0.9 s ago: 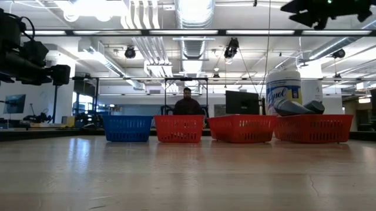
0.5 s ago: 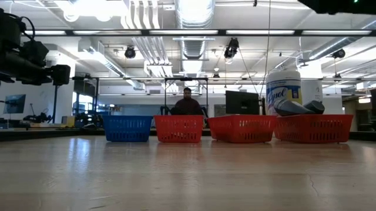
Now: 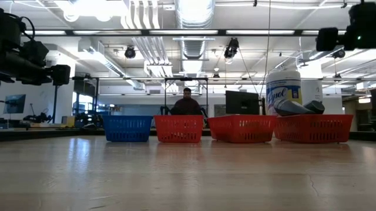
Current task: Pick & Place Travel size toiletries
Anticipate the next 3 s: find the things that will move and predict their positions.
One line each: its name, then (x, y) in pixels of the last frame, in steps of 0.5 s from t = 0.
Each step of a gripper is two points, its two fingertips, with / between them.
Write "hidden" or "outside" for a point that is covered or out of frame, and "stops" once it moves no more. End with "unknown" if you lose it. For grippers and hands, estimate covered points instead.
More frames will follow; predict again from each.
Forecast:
robot's right gripper: (316, 38)/(335, 37) (313, 67)/(331, 68) (312, 72)/(331, 74) stops

